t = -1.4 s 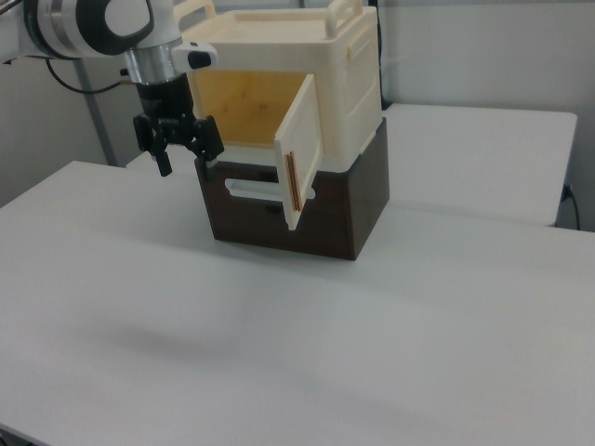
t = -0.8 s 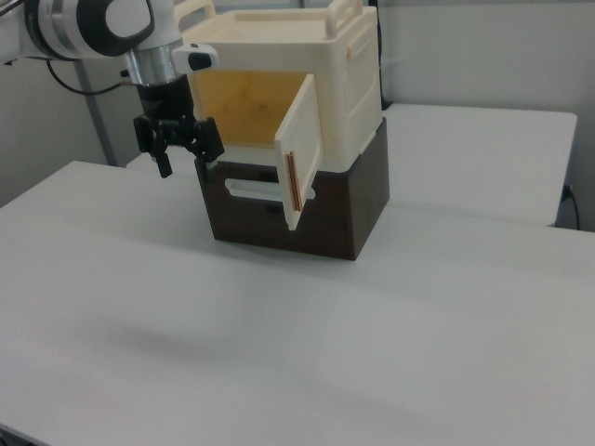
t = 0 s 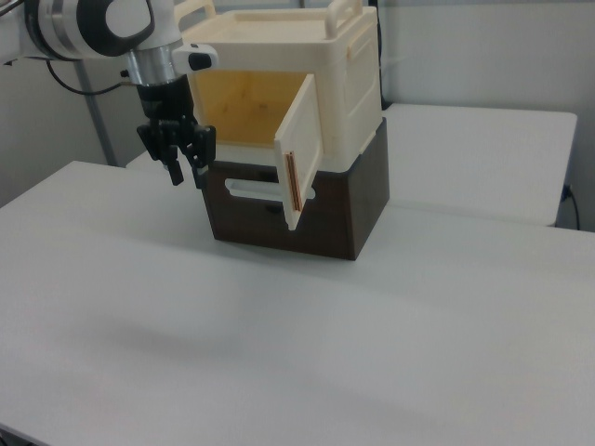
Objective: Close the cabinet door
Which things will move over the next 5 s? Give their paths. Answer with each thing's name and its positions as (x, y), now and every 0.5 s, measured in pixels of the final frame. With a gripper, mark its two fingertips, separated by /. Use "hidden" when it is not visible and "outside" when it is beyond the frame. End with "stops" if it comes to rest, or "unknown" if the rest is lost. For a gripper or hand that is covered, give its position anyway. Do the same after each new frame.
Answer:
cream cabinet door with copper handle: (299, 151) (299, 151) (299, 151) (299, 151) (299, 151) (289, 140) (274, 126) (259, 112) stops
gripper: (204, 186)/(180, 183) (193, 186)/(192, 186) (221, 136)/(220, 136) (269, 109)/(268, 109) (321, 128)/(321, 127) (263, 135)/(263, 135) (232, 136)/(232, 135) (214, 167)/(213, 167) (210, 181)/(210, 181) (231, 136)/(231, 136) (241, 112)/(240, 112)

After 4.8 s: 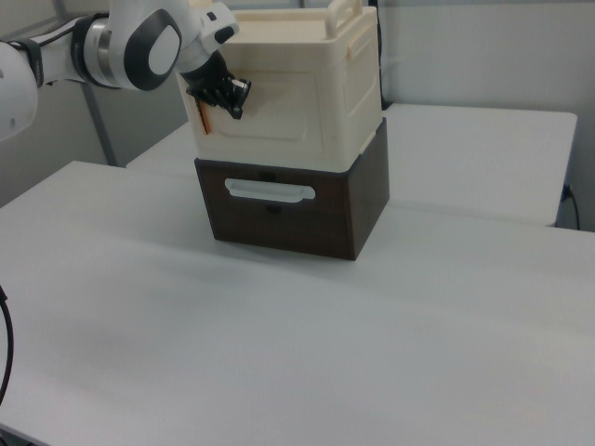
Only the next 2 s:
gripper: (239, 116)/(239, 116) (241, 112)/(241, 112) (240, 130)/(239, 130) (215, 185)/(215, 185) (213, 198)/(198, 197)

